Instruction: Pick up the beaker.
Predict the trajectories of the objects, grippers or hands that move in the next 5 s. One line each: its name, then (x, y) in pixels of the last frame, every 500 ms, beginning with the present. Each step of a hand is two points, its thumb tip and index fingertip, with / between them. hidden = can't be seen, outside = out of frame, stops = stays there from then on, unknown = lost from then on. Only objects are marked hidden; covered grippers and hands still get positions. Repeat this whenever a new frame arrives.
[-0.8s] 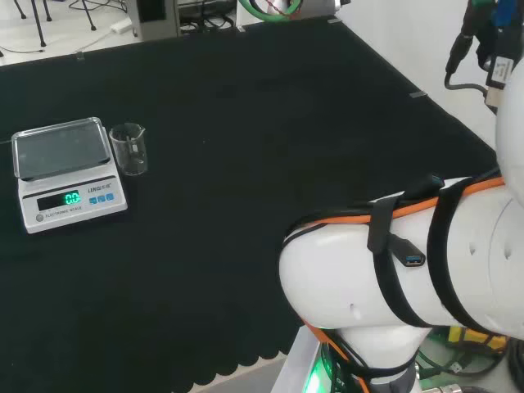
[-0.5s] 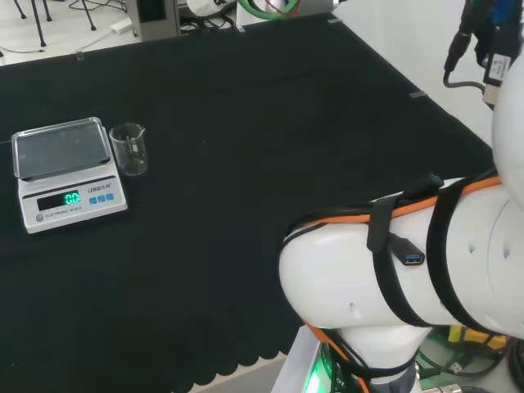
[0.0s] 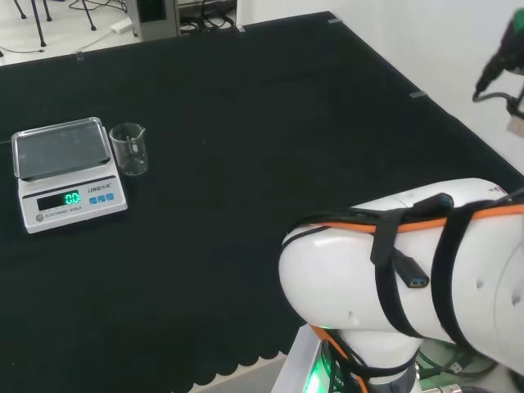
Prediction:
robot hand: outside outside outside outside (145, 106)/(157, 46) (122, 131)/(131, 75) (112, 152)/(114, 100) (114, 160)/(115, 113) (119, 165)/(120, 125) (131, 171)/(130, 133) (137, 156)/(137, 128)

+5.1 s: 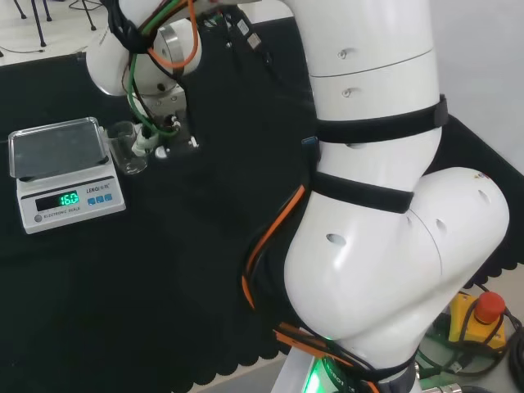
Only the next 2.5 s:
clear glass beaker: (126, 147) (125, 149) (126, 152) (124, 142) (119, 123) (114, 104)
robot hand: (138, 152)/(138, 127) (126, 155)/(125, 112) (122, 160)/(122, 119) (120, 152)/(121, 117) (115, 134)/(117, 98) (110, 117)/(113, 79)

